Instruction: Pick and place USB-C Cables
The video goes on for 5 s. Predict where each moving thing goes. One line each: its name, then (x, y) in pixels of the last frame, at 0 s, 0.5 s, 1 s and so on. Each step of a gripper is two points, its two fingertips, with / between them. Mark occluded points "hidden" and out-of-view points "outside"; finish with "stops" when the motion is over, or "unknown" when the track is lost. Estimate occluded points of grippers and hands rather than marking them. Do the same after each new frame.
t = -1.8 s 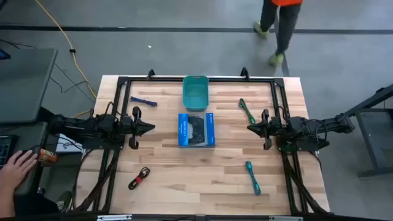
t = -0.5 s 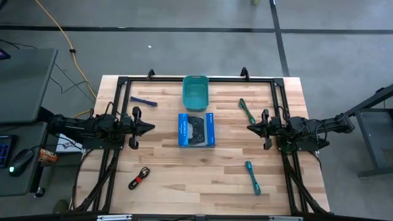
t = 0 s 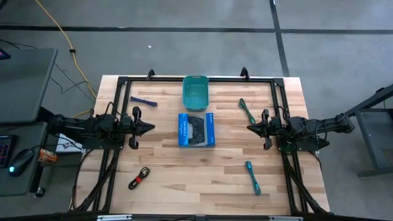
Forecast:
robot's left gripper: (155, 127)/(155, 127) (155, 127)/(155, 127) (155, 127)/(155, 127) (155, 127)/(155, 127) (155, 127)/(155, 127) (155, 126)/(155, 126) (154, 126)/(154, 126) (147, 110)/(148, 111) (145, 93)/(149, 98) (144, 90)/(151, 95) (145, 98)/(148, 105)

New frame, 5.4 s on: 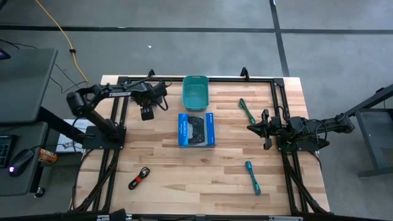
dark blue bundled cable: (143, 101) (143, 101) (142, 102) (144, 100) (153, 101) (165, 106) (177, 111) (182, 113) (182, 113) (186, 117) (190, 124)
robot's left gripper: (144, 102)/(145, 109) (146, 100)/(146, 107) (145, 102)/(145, 106) (146, 103)/(146, 103) (170, 88)/(170, 88) (181, 102)/(181, 102) (182, 113)/(182, 113) (182, 113)/(182, 113) (182, 110)/(182, 110) (188, 117)/(188, 117) (192, 124)/(192, 124)
robot's right gripper: (247, 127)/(247, 127) (247, 127)/(247, 127) (247, 127)/(247, 127) (247, 127)/(247, 127) (247, 127)/(247, 127) (247, 127)/(247, 127) (247, 127)/(247, 127) (247, 127)/(247, 127) (251, 119)/(251, 119) (238, 124)/(238, 116) (211, 131)/(212, 122)

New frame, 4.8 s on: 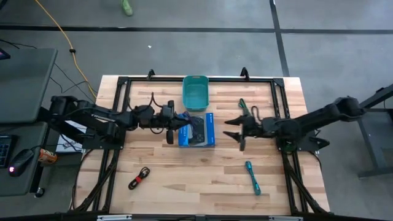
dark blue bundled cable: (190, 122) (190, 126) (190, 126) (191, 126) (196, 126) (203, 125) (221, 117) (221, 108) (201, 86) (196, 85) (195, 90)
robot's left gripper: (191, 122)/(191, 122) (192, 127)/(192, 127) (192, 127)/(192, 127) (191, 128)/(191, 128) (192, 126)/(191, 129) (182, 119)/(182, 126) (174, 112)/(175, 119) stops
robot's right gripper: (222, 131)/(223, 123) (197, 133)/(198, 124) (189, 138)/(188, 129) (189, 136)/(189, 131) (190, 134)/(190, 134) (204, 128)/(204, 127) (219, 120)/(219, 120) (219, 115)/(219, 115) (202, 92)/(202, 91) (194, 91)/(195, 91) (195, 99)/(195, 99)

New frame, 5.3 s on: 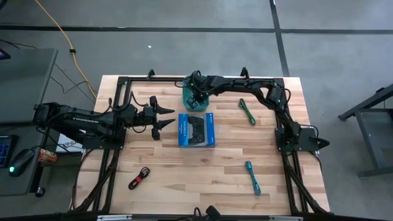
robot's right gripper: (197, 99)/(197, 99) (199, 99)/(199, 99) (198, 99)/(200, 98) (198, 99)/(200, 98) (198, 99)/(201, 97) (197, 100)/(202, 96) (196, 99)/(200, 95) (206, 97)/(210, 92) (226, 102)/(230, 97) (229, 115)/(228, 108) (228, 120)/(227, 112)

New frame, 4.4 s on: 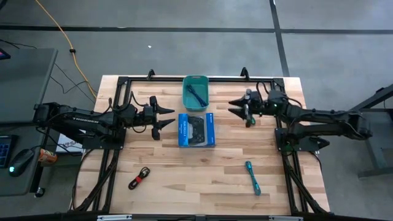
robot's right gripper: (228, 110)/(228, 104) (228, 120)/(227, 112) (228, 120)/(227, 112) (228, 106)/(230, 101) (242, 104)/(248, 101) (245, 112)/(250, 108) (244, 115)/(249, 111) (244, 115)/(249, 112) (244, 115)/(249, 112) (245, 113)/(246, 113) (245, 113)/(245, 113)

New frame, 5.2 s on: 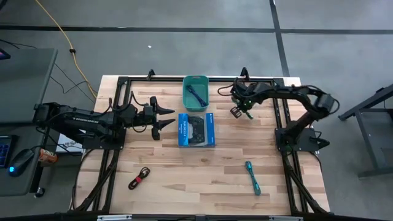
green bundled cable: (243, 108) (220, 106) (216, 110) (207, 116) (189, 123) (187, 125) (187, 125) (187, 124) (187, 124) (183, 118) (174, 114)
robot's left gripper: (175, 112)/(175, 120) (175, 113)/(175, 120) (175, 112)/(175, 120) (186, 113)/(187, 120) (190, 119)/(190, 126) (190, 120)/(190, 127) (191, 123)/(191, 124) (191, 123)/(191, 123) (191, 123)/(191, 123) (185, 117)/(185, 117) (177, 112)/(177, 112)
robot's right gripper: (241, 109)/(241, 109) (218, 108)/(218, 108) (214, 112)/(214, 111) (208, 116)/(208, 116) (189, 126)/(189, 126) (186, 127)/(186, 127) (186, 127)/(186, 127) (186, 127)/(186, 124) (186, 128)/(186, 124) (197, 127)/(197, 117) (218, 121)/(218, 111)

